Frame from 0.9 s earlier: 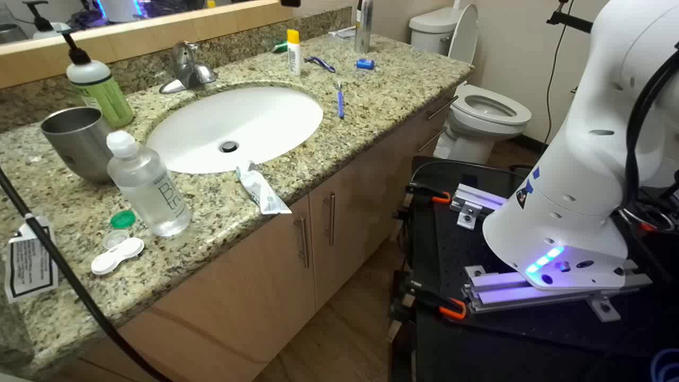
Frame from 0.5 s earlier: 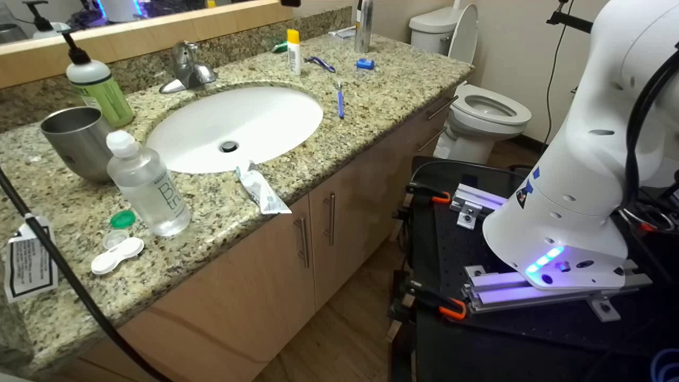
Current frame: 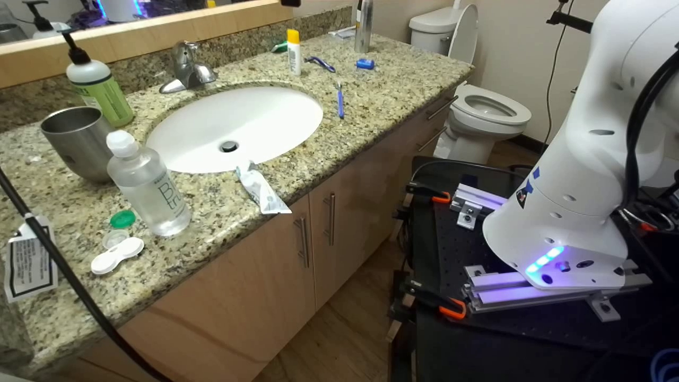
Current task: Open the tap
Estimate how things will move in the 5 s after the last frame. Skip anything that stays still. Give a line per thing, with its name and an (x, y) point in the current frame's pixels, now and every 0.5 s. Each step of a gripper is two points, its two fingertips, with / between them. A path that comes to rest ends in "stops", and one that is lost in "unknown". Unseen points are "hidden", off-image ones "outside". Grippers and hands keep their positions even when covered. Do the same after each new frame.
gripper: outside/(292, 5) (254, 17)/(220, 40) (223, 47)/(187, 72) (229, 48)/(196, 73) (211, 36)/(180, 60) (214, 29)/(183, 51) (217, 26)/(181, 38) (217, 34)/(180, 44) (216, 34)/(182, 44) (203, 42)/(186, 46) (197, 39)/(186, 42)

